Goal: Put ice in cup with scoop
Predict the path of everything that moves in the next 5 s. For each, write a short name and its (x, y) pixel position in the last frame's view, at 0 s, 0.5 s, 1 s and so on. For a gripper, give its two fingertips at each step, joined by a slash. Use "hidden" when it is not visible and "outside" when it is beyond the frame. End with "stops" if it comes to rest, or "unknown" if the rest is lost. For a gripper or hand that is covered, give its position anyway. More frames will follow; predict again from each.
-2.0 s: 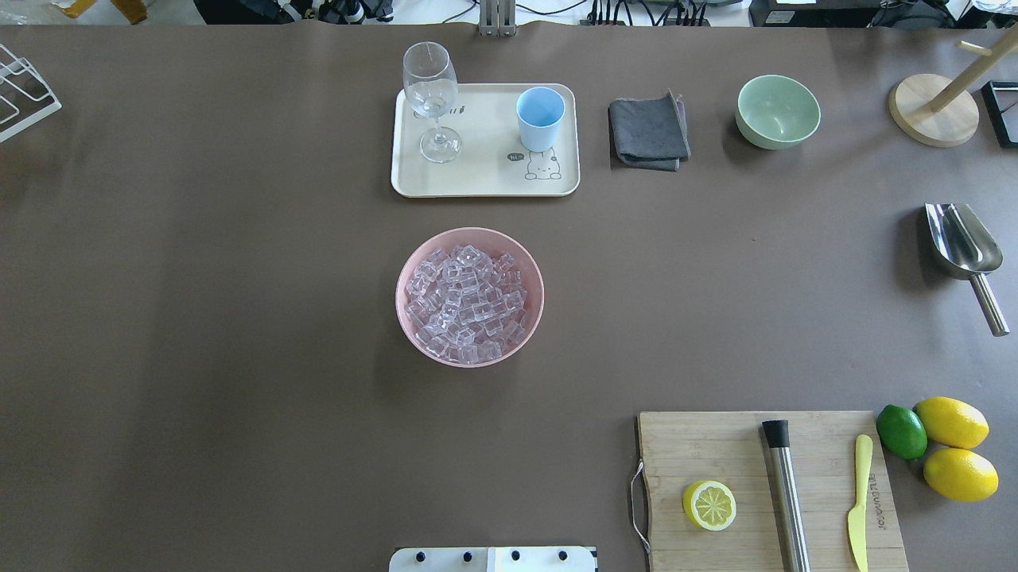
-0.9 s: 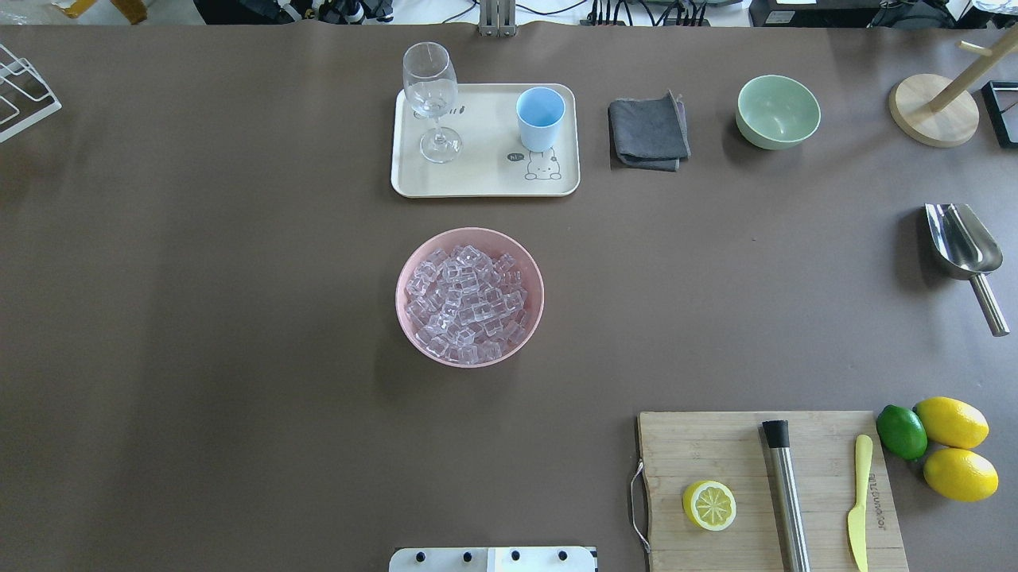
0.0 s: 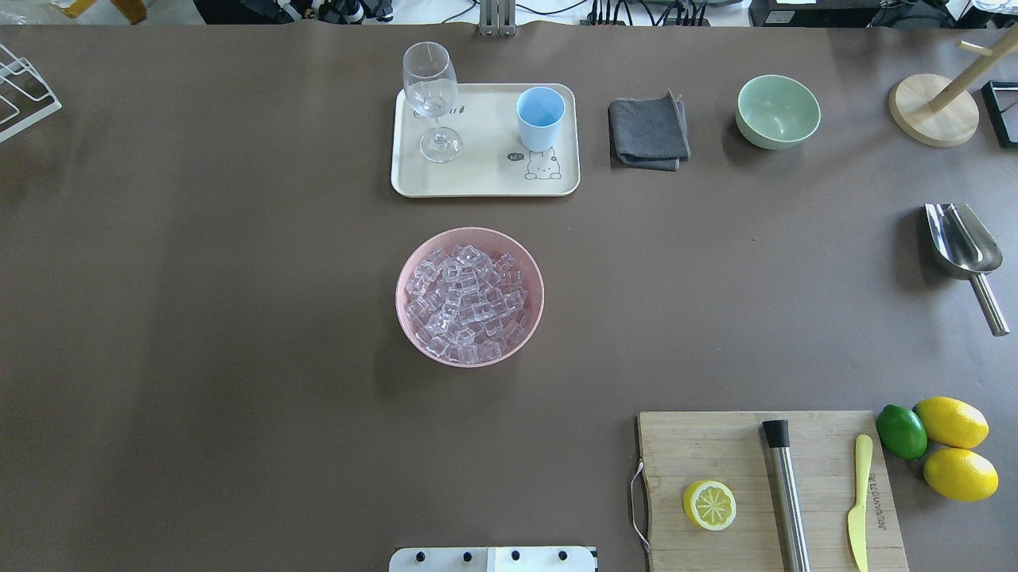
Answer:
metal scoop: (967, 254) (967, 254) (967, 254) (967, 254) (967, 254) (967, 254) (964, 251) (956, 243) (946, 231) (929, 201) (904, 177)
robot's left gripper: outside outside outside outside outside (0, 278)/(44, 300) (77, 288)/(110, 320) (167, 286)/(190, 333) (229, 295)/(242, 348) (240, 288)/(250, 347) (261, 291)/(260, 354)
robot's right gripper: outside (1009, 272)/outside (994, 283)/outside (966, 284)/outside (968, 298)/outside (968, 307)/(1013, 311) (969, 316)/(1002, 319) (976, 318)/(990, 319) (974, 303)/(986, 300) (984, 279)/(994, 270) (977, 237)/(987, 227)

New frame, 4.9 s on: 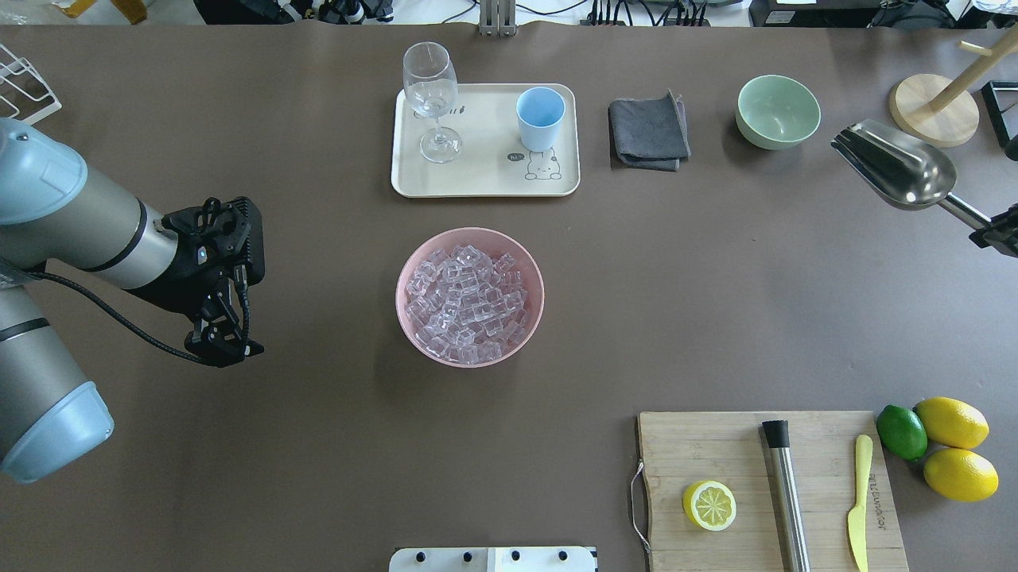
metal scoop: (916, 178) (863, 181) (789, 204) (746, 222) (703, 241) (658, 256) (597, 253) (570, 258) (559, 263) (552, 271) (540, 277)
robot's left gripper: (252, 288)/(254, 350) (308, 314)/(303, 377) (359, 347)/(357, 409) (370, 337)/(370, 397) (373, 325)/(375, 385) (370, 322)/(372, 381) (368, 321)/(370, 380) (358, 296)/(361, 355) (367, 295)/(371, 352) (377, 293)/(382, 350) (380, 297)/(384, 354)
robot's right gripper: (973, 244)/(982, 234) (940, 231)/(948, 219) (879, 226)/(881, 211) (831, 228)/(830, 212) (795, 249)/(794, 232) (749, 255)/(748, 237) (678, 245)/(677, 227) (635, 251)/(634, 234) (633, 258)/(632, 242) (629, 272)/(627, 256) (614, 278)/(614, 263)

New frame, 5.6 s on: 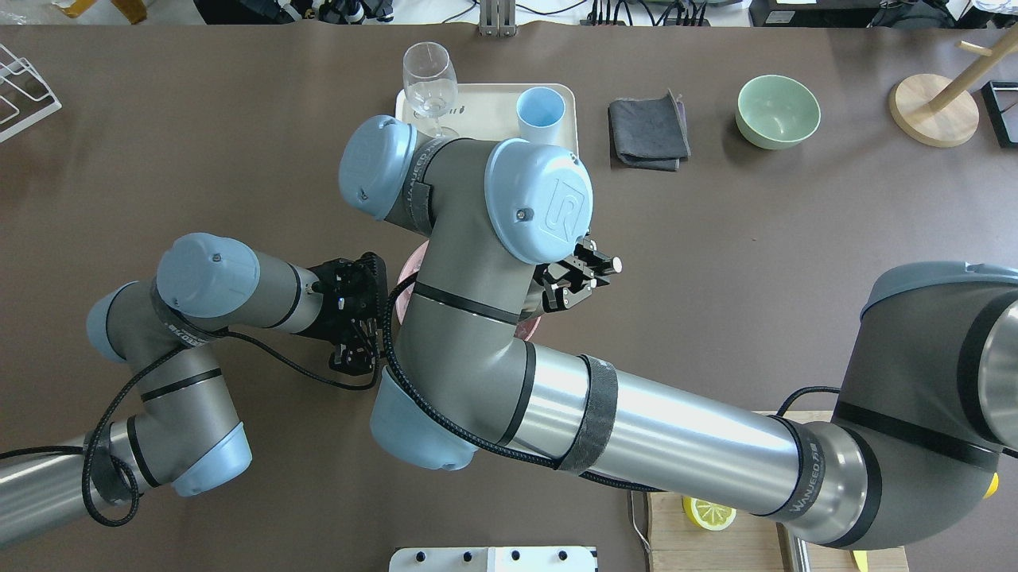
small cluster of clear ice cubes: hidden hidden (458, 294) (457, 293) (456, 294) (454, 298) (453, 295) (453, 287) (457, 277) (461, 265) (465, 254)
robot's right gripper: (601, 283)/(601, 268) (596, 284)/(596, 269) (595, 287)/(595, 272) (593, 289)/(593, 274) (590, 294)/(589, 280) (587, 304)/(587, 289) (585, 305)/(585, 291) (584, 307)/(585, 293) (583, 308)/(584, 294) (580, 311)/(581, 297) (585, 303)/(587, 290)

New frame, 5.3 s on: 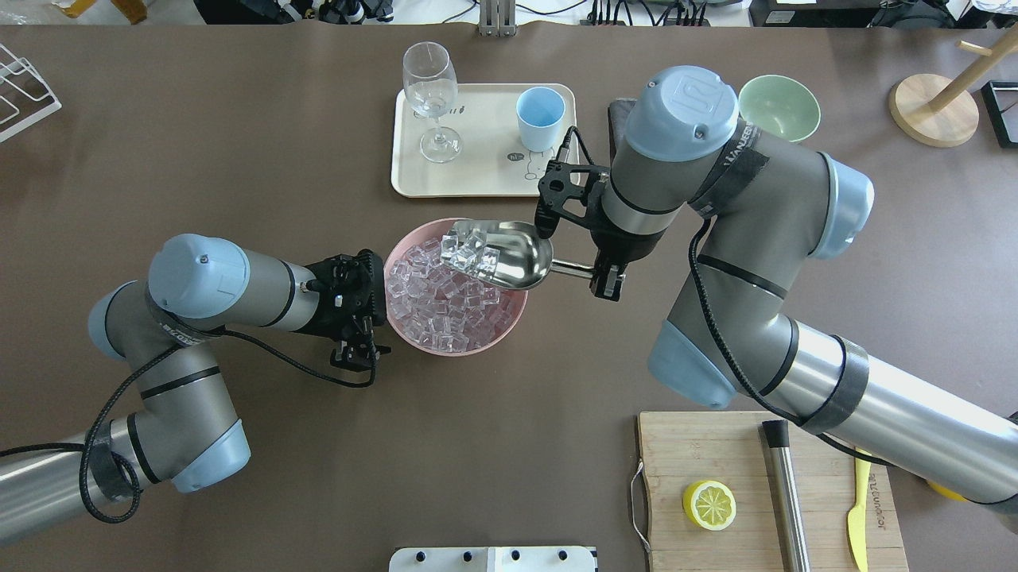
metal scoop: (520, 259) (562, 201) (603, 143) (644, 85) (625, 78) (605, 82) (595, 82) (654, 94) (779, 131) (906, 178) (979, 218)
small cluster of clear ice cubes: (468, 248) (511, 189) (554, 129) (596, 71) (577, 69) hidden hidden hidden (538, 116) stops
robot's left gripper: (381, 295)/(385, 352) (364, 282)/(368, 340) (314, 269)/(319, 327) (216, 231)/(225, 284) (119, 206)/(147, 245) (61, 206)/(99, 237) outside outside outside outside outside
robot's right gripper: (591, 292)/(593, 279) (656, 244)/(660, 231) (712, 191)/(719, 180) (692, 137)/(701, 127) (678, 110)/(686, 100) (674, 126)/(680, 113) (680, 128)/(685, 116) (706, 128)/(711, 115) (828, 178)/(839, 168) (953, 239)/(967, 236) (999, 286)/(1013, 284)

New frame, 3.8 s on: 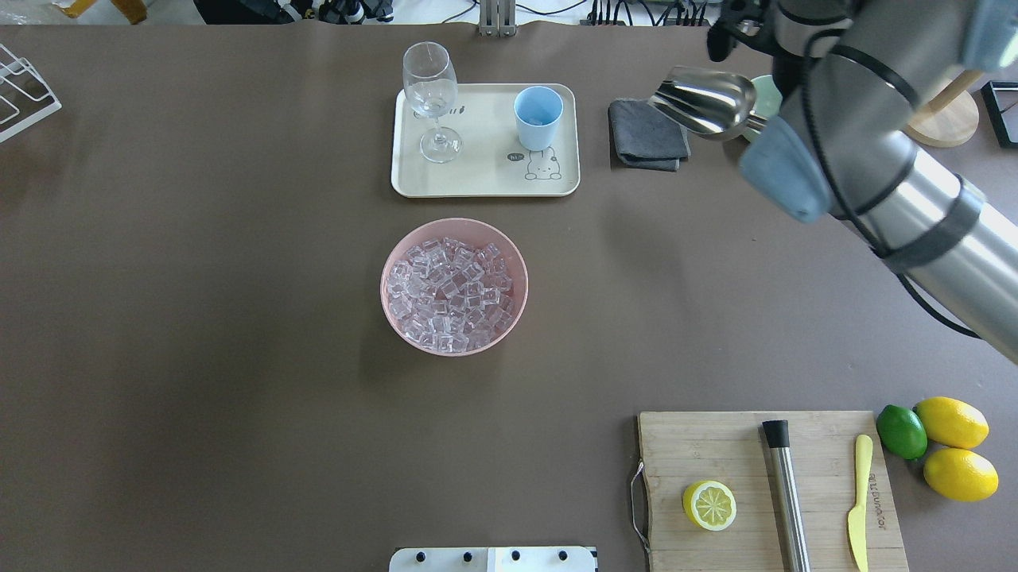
metal scoop: (725, 111) (853, 158) (970, 204) (986, 231) (983, 244) (973, 247) (967, 249) stops
robot's right gripper: (773, 148)/(781, 136) (902, 217)/(917, 211) (988, 271)/(1002, 269) (1006, 301)/outside (999, 312)/(1012, 311) (990, 311)/(1005, 310) (971, 302)/(1016, 300) (979, 271)/outside outside outside outside

